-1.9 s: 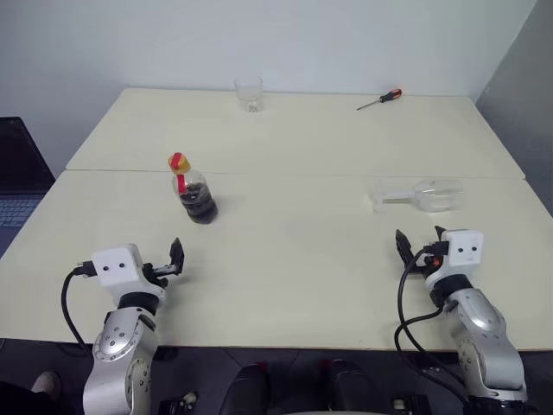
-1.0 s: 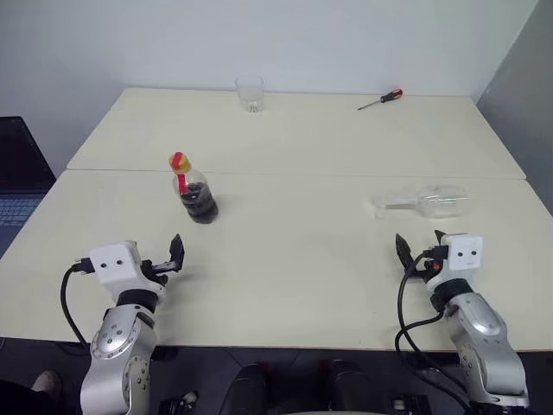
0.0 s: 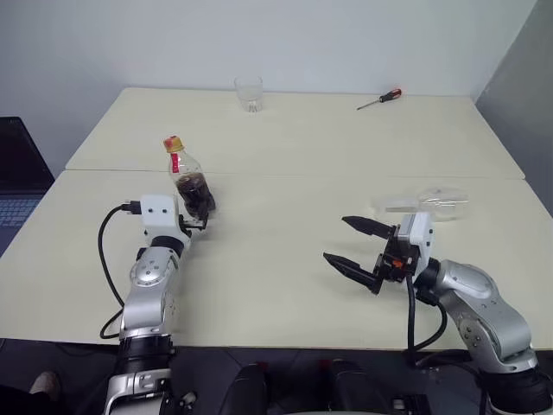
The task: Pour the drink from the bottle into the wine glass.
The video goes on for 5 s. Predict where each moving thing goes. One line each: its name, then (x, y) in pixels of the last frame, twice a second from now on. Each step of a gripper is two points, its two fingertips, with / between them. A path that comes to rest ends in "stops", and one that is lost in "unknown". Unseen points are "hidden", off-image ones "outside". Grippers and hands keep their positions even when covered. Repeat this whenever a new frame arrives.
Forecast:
plastic bottle of dark drink: (191, 182) (189, 179) (190, 179) (190, 179) (188, 179) (185, 179) (182, 180) (178, 186) (176, 192) (173, 196) (172, 196)
yellow bottle cap with red tape: (173, 144) (166, 158) (167, 160) (166, 161) (163, 162) (161, 162) (159, 163) (155, 169) (150, 176) hidden (149, 176)
left gripper: (162, 201)/(205, 201) (170, 200)/(214, 198) (171, 197)/(215, 195) (170, 180)/(205, 163) (170, 193)/(194, 169) (175, 194)/(196, 171) (174, 193)/(191, 175) (170, 197)/(187, 180) (167, 203)/(187, 186) (154, 198)/(177, 177) (153, 200)/(174, 178)
right gripper: (323, 253)/(341, 218) (322, 245)/(341, 211) (321, 244)/(340, 210) (321, 241)/(340, 207) (321, 241)/(340, 207) (321, 239)/(341, 206) (321, 238)/(341, 206) (318, 239)/(339, 207) stops

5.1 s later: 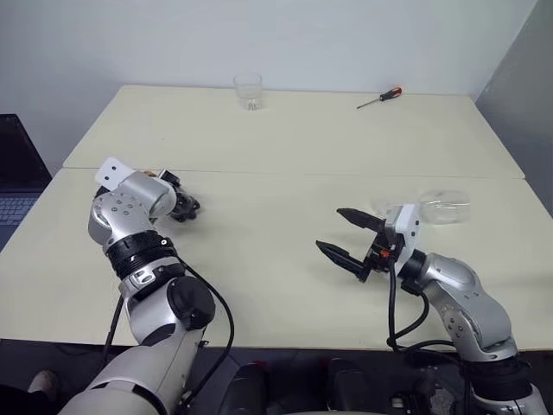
plastic bottle of dark drink: (172, 196) (172, 196) (171, 193) (175, 160) (183, 157) (188, 175) (204, 175) (242, 161) (268, 157) (280, 164) (285, 162)
yellow bottle cap with red tape: (149, 176) hidden (146, 172) (168, 127) (190, 117) (192, 135) (208, 136) (252, 120) (283, 115) (296, 120) (300, 118)
left gripper: (153, 201)/(174, 179) (159, 205)/(179, 182) (162, 201)/(181, 182) (162, 167)/(186, 161) (168, 160)/(195, 161) (172, 177)/(199, 178) (187, 178)/(216, 180) (225, 162)/(252, 173) (251, 157)/(278, 172) (266, 162)/(294, 176) (272, 160)/(300, 173)
right gripper: (315, 241)/(336, 209) (315, 243)/(336, 213) (314, 243)/(336, 213) (310, 230)/(333, 202) (305, 219)/(329, 193) (302, 216)/(326, 191) (292, 212)/(312, 186) (283, 188)/(302, 166) (273, 169)/(293, 151) (260, 148)/(287, 130) (267, 145)/(290, 129)

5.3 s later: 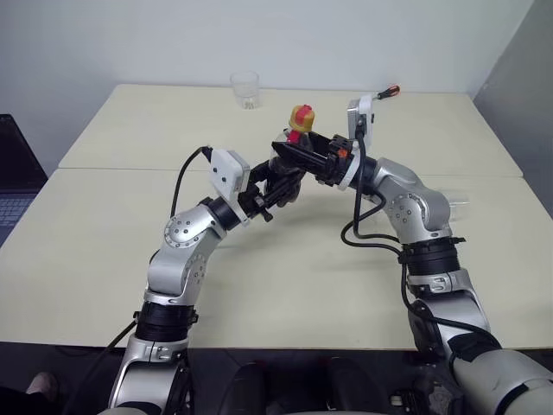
plastic bottle of dark drink: (289, 161) (285, 161) (280, 161) (279, 159) (280, 158) (281, 160) (278, 161) (267, 171) (257, 181) (264, 180) (269, 185)
yellow bottle cap with red tape: (302, 117) (292, 117) (286, 117) (284, 116) (281, 116) (276, 118) (274, 120) (262, 129) (250, 138) (258, 137) (262, 144)
left gripper: (276, 158)/(303, 172) (271, 149)/(304, 173) (265, 157)/(302, 180) (267, 162)/(304, 180) (272, 158)/(308, 176) (278, 161)/(301, 178) (276, 162)/(299, 179) (270, 166)/(292, 183) (264, 171)/(284, 187) (271, 170)/(291, 186) (277, 176)/(296, 192)
right gripper: (271, 144)/(292, 129) (264, 146)/(285, 128) (259, 148)/(278, 127) (257, 148)/(277, 124) (254, 150)/(275, 123) (251, 153)/(271, 125) (248, 153)/(269, 126) (257, 153)/(274, 123) (265, 152)/(279, 120) (245, 145)/(262, 114) (237, 146)/(251, 119)

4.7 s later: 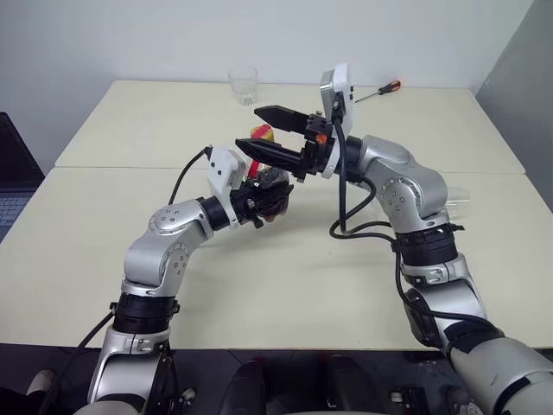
plastic bottle of dark drink: (268, 179) (270, 192) (273, 208) (275, 217) (276, 216) (267, 197) (272, 187) (271, 182) (271, 182) (277, 200) (285, 241)
yellow bottle cap with red tape: (262, 137) (263, 150) (265, 168) (266, 177) (267, 175) (259, 157) (266, 147) (265, 142) (266, 143) (273, 162) (288, 205)
left gripper: (274, 169)/(294, 185) (281, 183)/(298, 200) (289, 200)/(304, 218) (293, 210)/(307, 228) (293, 208)/(307, 227) (277, 188)/(294, 205) (279, 179)/(298, 196) (278, 174)/(296, 190) (279, 174)/(297, 191) (287, 193)/(304, 209) (302, 234)/(313, 253)
right gripper: (235, 142)/(254, 111) (240, 153)/(249, 127) (247, 171)/(245, 149) (255, 189)/(250, 161) (264, 200)/(261, 159) (259, 162)/(269, 127) (233, 137)/(257, 109) (231, 143)/(252, 116) (236, 137)/(248, 120) (246, 160)/(248, 142) (265, 217)/(256, 191)

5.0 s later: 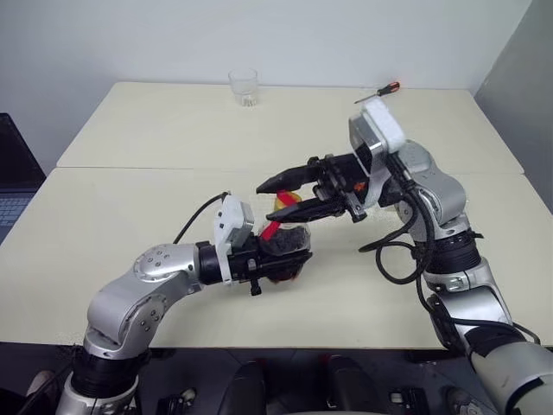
plastic bottle of dark drink: (285, 241) (280, 234) (273, 222) (274, 190) (272, 187) (273, 190) (271, 192) (269, 193) (264, 192) stops
yellow bottle cap with red tape: (288, 205) (279, 195) (267, 179) (269, 146) (269, 145) (270, 149) (270, 150) (268, 151) (263, 150) (257, 150) (262, 148)
left gripper: (302, 234)/(313, 253) (296, 226)/(307, 245) (288, 213)/(302, 231) (285, 182)/(302, 197) (283, 179)/(300, 195) (282, 182)/(299, 198) (280, 185)/(297, 201) (277, 186)/(294, 202) stops
right gripper: (265, 217)/(256, 191) (272, 214)/(263, 178) (278, 205)/(270, 156) (243, 166)/(261, 125) (223, 130)/(252, 99) (237, 143)/(262, 105) (253, 150)/(275, 111) (269, 156)/(289, 118) (283, 161)/(301, 127) (297, 166)/(314, 136) (267, 152)/(286, 118)

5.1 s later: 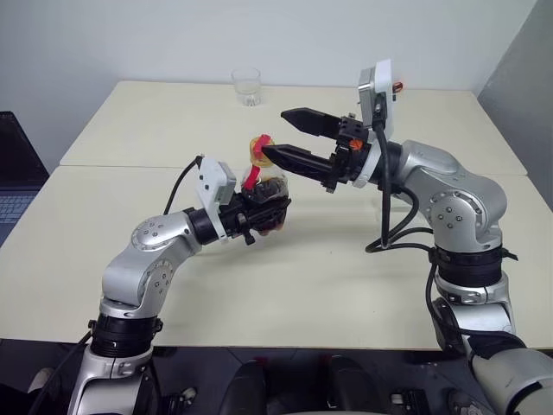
plastic bottle of dark drink: (265, 190) (271, 189) (270, 192) (269, 194) (268, 194) (269, 192) (270, 192) (269, 193) (269, 195) (269, 194) (238, 188)
yellow bottle cap with red tape: (263, 148) (269, 146) (270, 150) (268, 151) (265, 152) (266, 150) (267, 150) (267, 151) (267, 153) (270, 133) (345, 172)
left gripper: (274, 183)/(291, 200) (279, 182)/(296, 199) (279, 186)/(296, 202) (277, 188)/(295, 204) (276, 188)/(293, 204) (277, 186)/(295, 202) (278, 186)/(296, 202) (277, 187)/(295, 203) (277, 188)/(295, 205) (277, 188)/(295, 205) (246, 180)/(264, 196)
right gripper: (261, 149)/(280, 114) (245, 154)/(266, 117) (247, 152)/(269, 118) (257, 158)/(279, 120) (275, 164)/(295, 129) (287, 174)/(305, 139) (272, 167)/(284, 132) (255, 156)/(271, 124) (256, 150)/(263, 133) (259, 131)/(266, 115) (334, 170)/(344, 159)

